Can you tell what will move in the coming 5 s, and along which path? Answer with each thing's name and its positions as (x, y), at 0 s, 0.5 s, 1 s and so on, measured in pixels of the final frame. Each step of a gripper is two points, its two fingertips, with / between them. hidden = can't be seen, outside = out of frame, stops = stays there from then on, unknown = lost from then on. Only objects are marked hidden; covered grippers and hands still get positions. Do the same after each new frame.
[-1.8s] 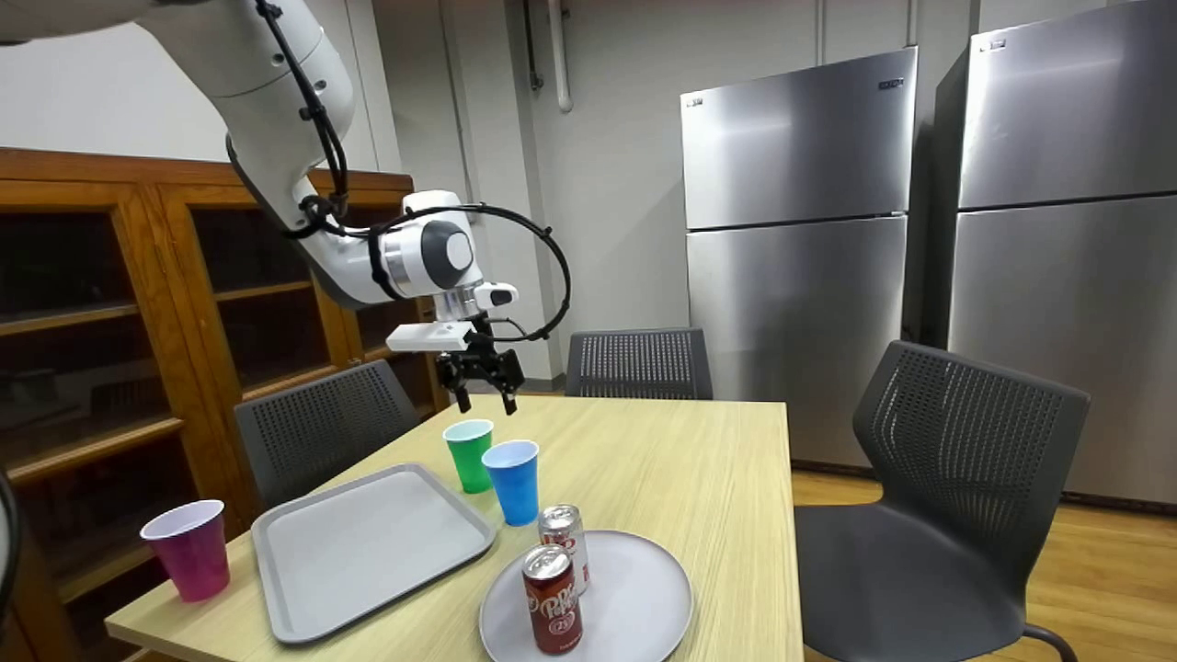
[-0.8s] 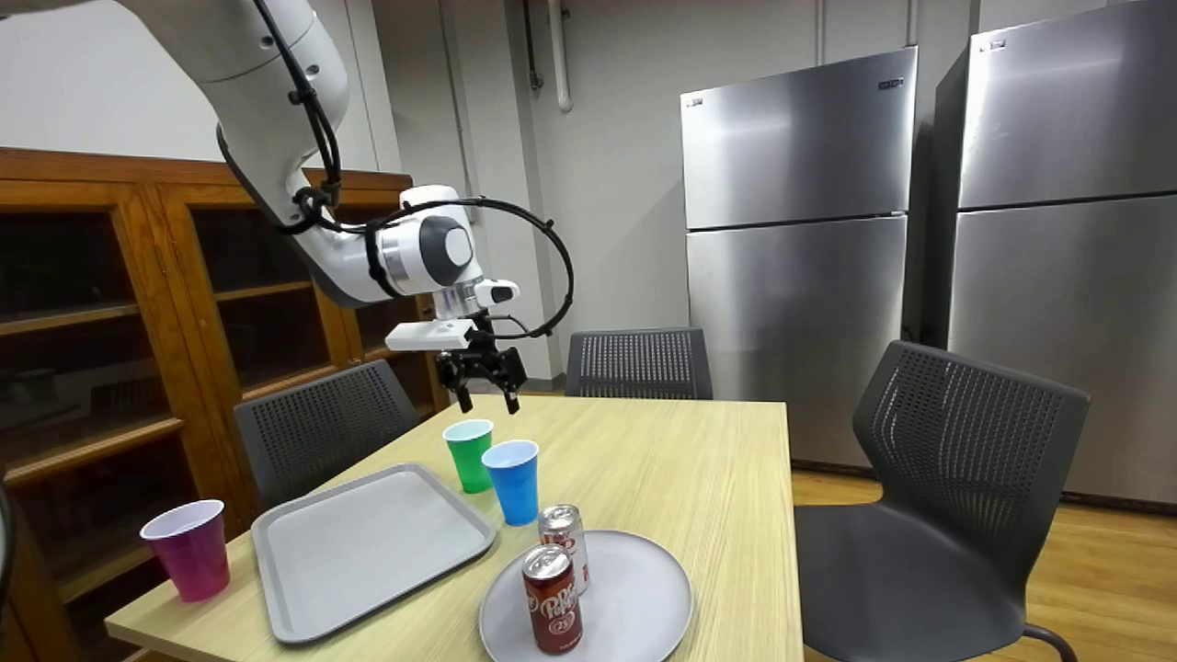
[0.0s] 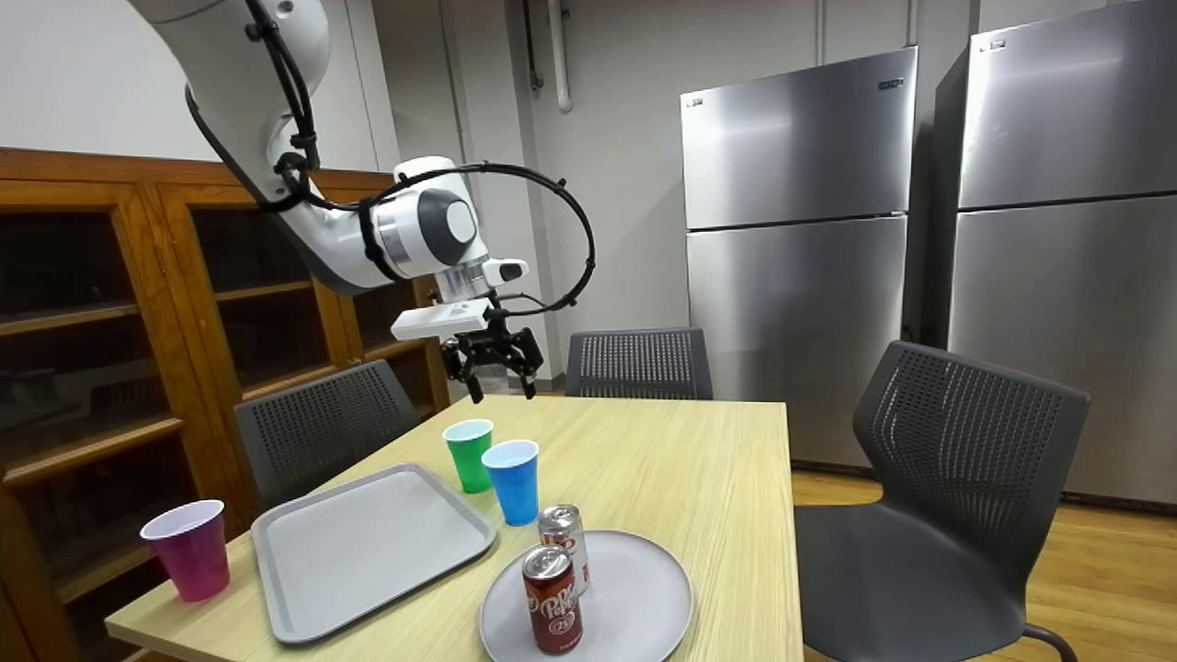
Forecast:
gripper: (532, 396)/(482, 401) (556, 406)/(501, 411) (561, 424)/(503, 429) (569, 444)/(509, 450) (581, 467)/(520, 472) (584, 489)/(523, 492) (587, 502)/(525, 506) (593, 512)/(531, 517) (597, 517)/(534, 522) (595, 521)/(533, 527) (595, 528)/(533, 533)

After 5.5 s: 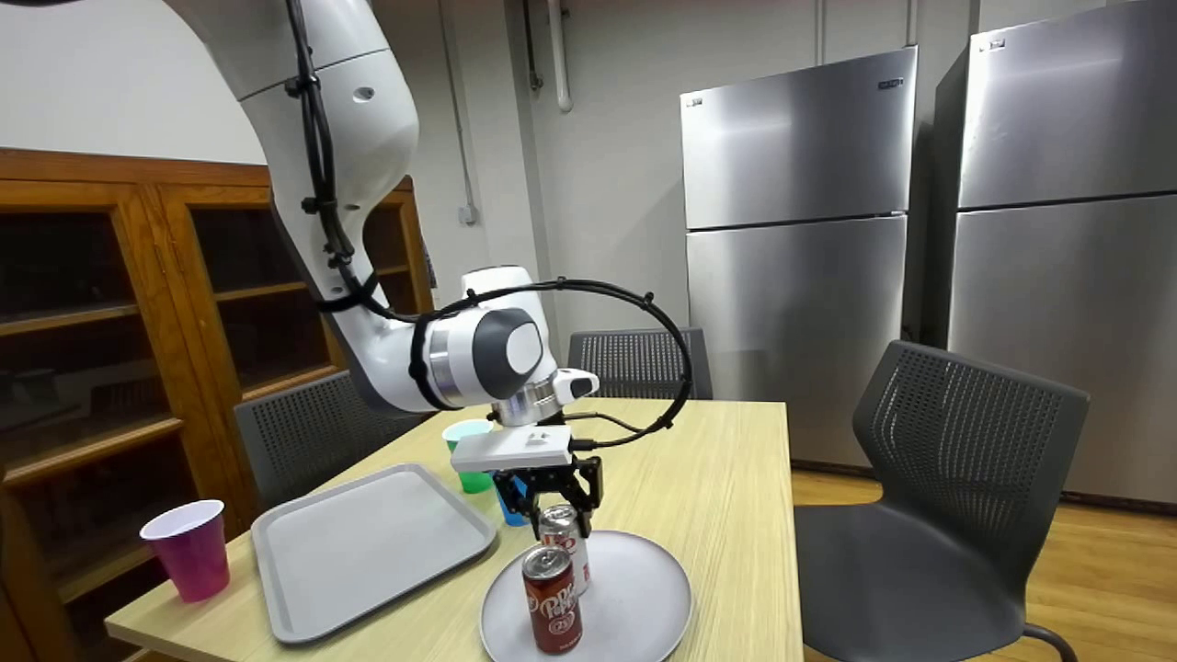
silver Diet Coke can: (563, 550) (562, 548) (550, 520) (513, 505) (478, 491) (445, 488) (429, 479) (418, 471) (412, 477) (417, 490) (422, 496)
gripper: (586, 533)/(543, 537) (585, 532)/(544, 536) (571, 506)/(531, 509) (536, 480)/(496, 483) (499, 473)/(459, 477) (467, 470)/(428, 476) (450, 460)/(410, 466) (436, 450)/(398, 457) (430, 459)/(393, 467) (436, 472)/(399, 482) (439, 477)/(403, 487)

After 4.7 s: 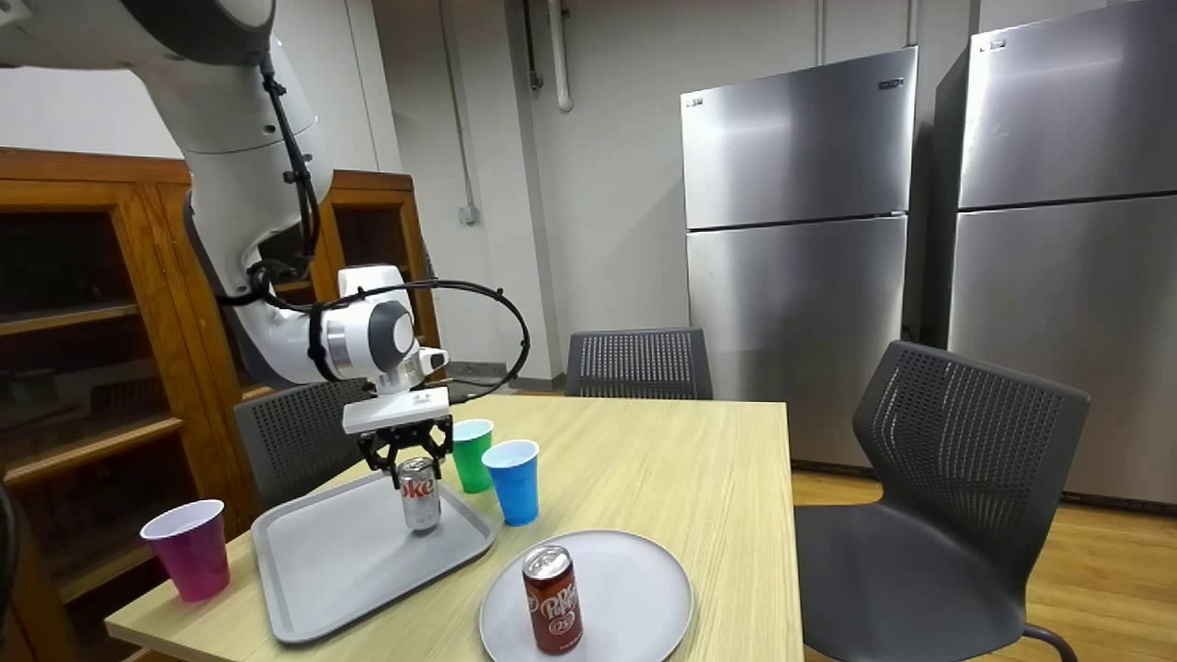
gripper: (437, 475)/(401, 485) (440, 477)/(404, 488) (449, 467)/(395, 484) (452, 449)/(399, 464) (460, 424)/(407, 440) (477, 415)/(424, 428) (503, 415)/(448, 424) (526, 432)/(470, 437) (533, 441)/(476, 446) (532, 442)/(476, 446) (544, 448)/(486, 453)

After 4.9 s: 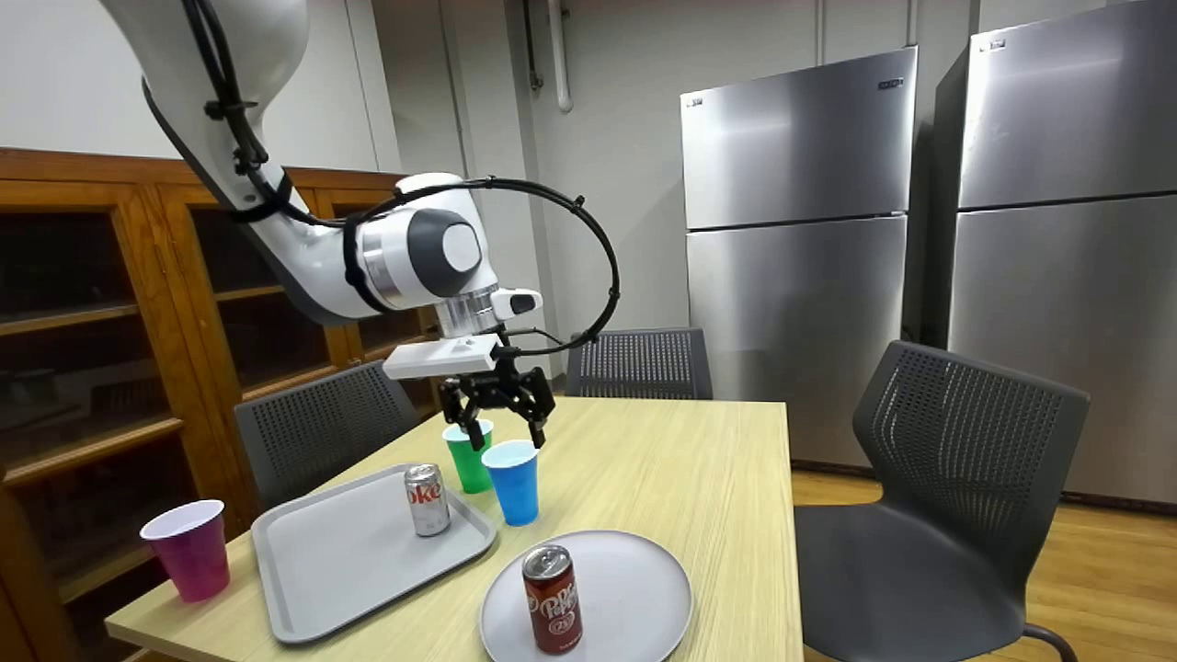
dark red Dr Pepper can: (552, 600) (552, 600) (552, 600) (552, 600) (552, 600) (552, 600) (552, 600) (552, 600) (552, 600) (552, 598) (554, 576)
gripper: (539, 444)/(482, 448) (555, 461)/(495, 466) (562, 486)/(498, 491) (577, 511)/(508, 518) (575, 529)/(504, 535) (573, 546)/(502, 551) (578, 561)/(506, 565) (582, 575)/(510, 578) (582, 578)/(512, 581) (573, 583)/(525, 585) (574, 560)/(527, 564)

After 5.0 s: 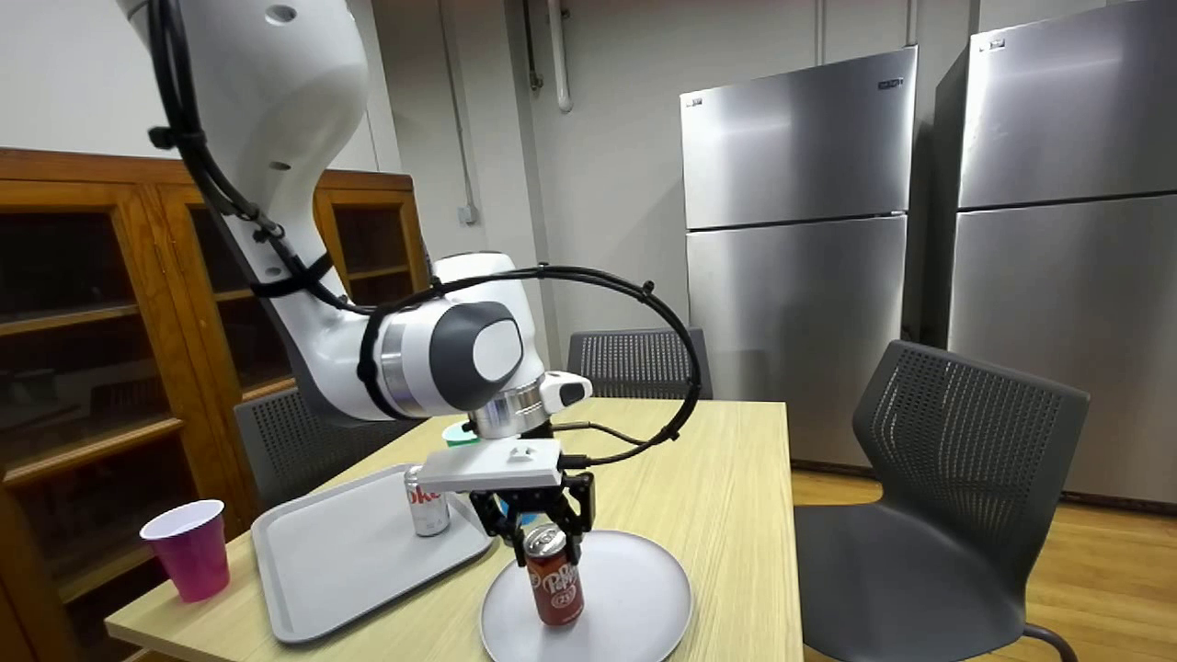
dark red Dr Pepper can: (554, 576) (516, 546) (479, 521) (448, 528) (414, 530) (385, 536) (372, 539) (364, 540) (365, 544) stops
gripper: (574, 560)/(527, 564) (547, 517)/(502, 522) (500, 505)/(455, 511) (469, 509)/(424, 516) (435, 511)/(389, 517) (406, 519)/(361, 526) (390, 519)/(345, 529) (382, 522)/(339, 532) (381, 531)/(338, 540) (389, 526)/(336, 537) (393, 521)/(330, 534)

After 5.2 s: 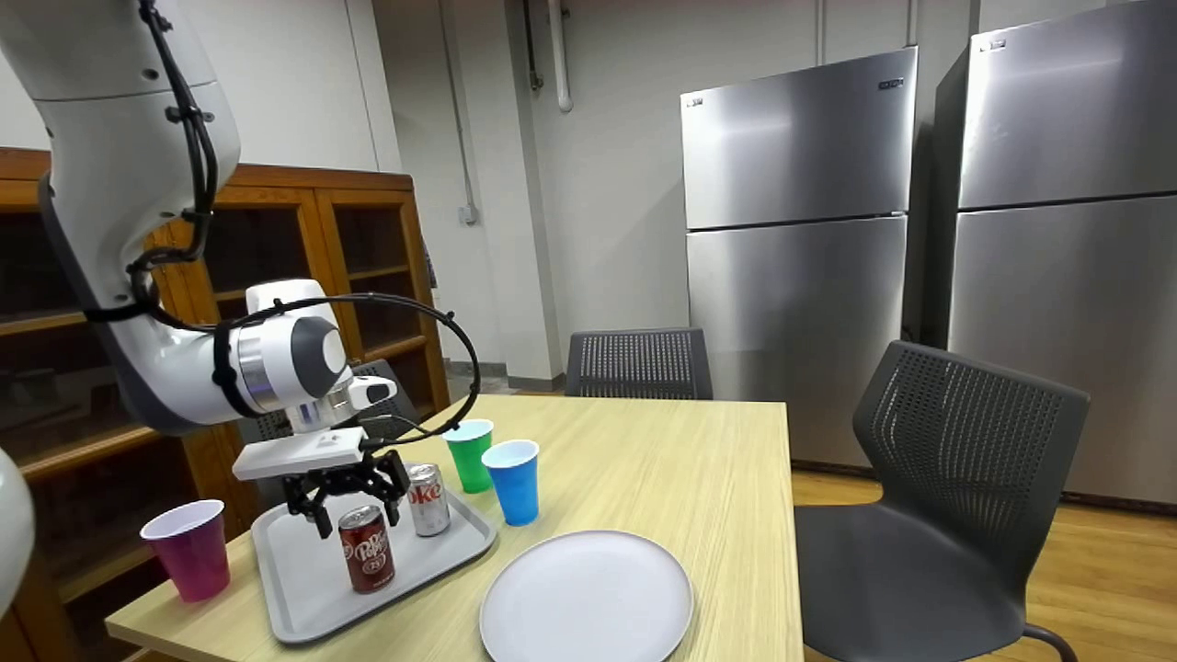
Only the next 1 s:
gripper: (393, 520)/(330, 533) (394, 500)/(332, 514) (409, 460)/(349, 472)

